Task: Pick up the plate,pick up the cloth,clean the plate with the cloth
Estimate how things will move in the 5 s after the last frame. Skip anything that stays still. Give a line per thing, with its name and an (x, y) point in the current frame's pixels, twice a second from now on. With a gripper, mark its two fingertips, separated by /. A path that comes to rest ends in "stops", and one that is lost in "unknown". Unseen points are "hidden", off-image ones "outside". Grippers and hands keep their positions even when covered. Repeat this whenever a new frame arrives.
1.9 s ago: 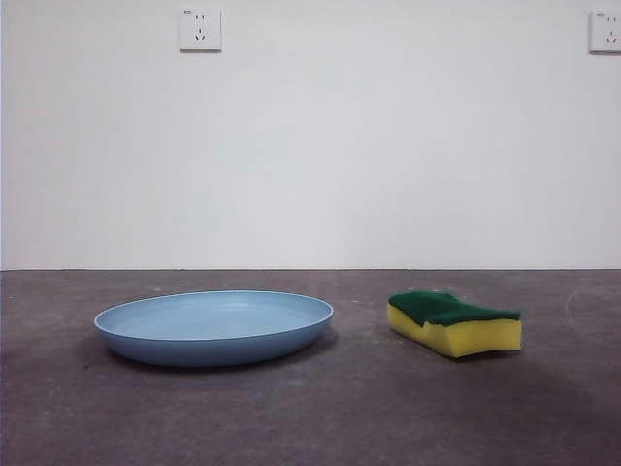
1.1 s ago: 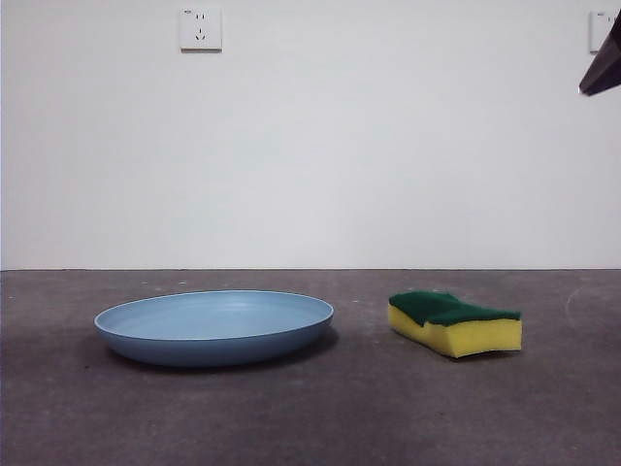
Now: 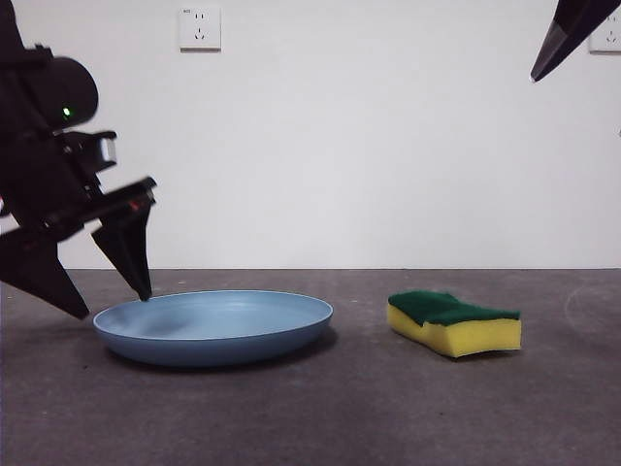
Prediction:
blue plate: (213, 327) (213, 326) (209, 251) (171, 111) (149, 132) (145, 137) (190, 153) (263, 161) (285, 149) (277, 147) (304, 123)
yellow and green sponge: (454, 323) (454, 323) (454, 323) (454, 323) (454, 324) (451, 327) (395, 188) (309, 92) (342, 171) (323, 133) (316, 155)
left gripper: (84, 316)/(146, 298) (105, 325)/(147, 323) (117, 223)/(132, 226) (74, 84)/(89, 87) (54, 98)/(70, 101) (49, 103)/(65, 106) (92, 118)/(108, 122) (163, 124)/(178, 128) (184, 111)/(198, 113) (171, 117)/(187, 120) (195, 98)/(210, 99)
right gripper: (533, 80)/(619, 134) (531, 79)/(618, 133) (483, 76)/(561, 125) (418, 227)/(491, 236) (424, 323)/(486, 316) (441, 322)/(471, 316) (396, 180)/(411, 177) (311, 85)/(325, 84) (346, 163)/(360, 160) (324, 127)/(338, 124) (318, 148)/(333, 144)

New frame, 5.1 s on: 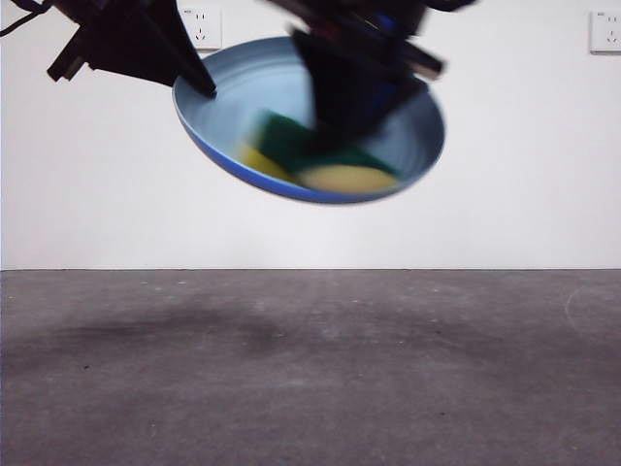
blue plate: (309, 119) (283, 146) (258, 192) (218, 294) (203, 328) stops
yellow and green sponge: (316, 159) (348, 136) (310, 69) (433, 14) (432, 129) (431, 309) (441, 323) stops
left gripper: (199, 95)/(213, 96) (175, 115)/(190, 118) (153, 162)/(172, 166) (122, 257)/(150, 260) (103, 188)/(172, 180) outside outside outside (8, 67)/(14, 60) (1, 124)/(5, 113) (1, 131)/(5, 120)
right gripper: (318, 152)/(334, 149) (348, 130)/(362, 127) (269, 85)/(283, 84) outside (415, 164)/(432, 160) (419, 303)/(445, 294) (394, 283)/(485, 288) (468, 45)/(485, 47) (511, 38)/(519, 44) (525, 37)/(530, 43) (524, 37)/(530, 43)

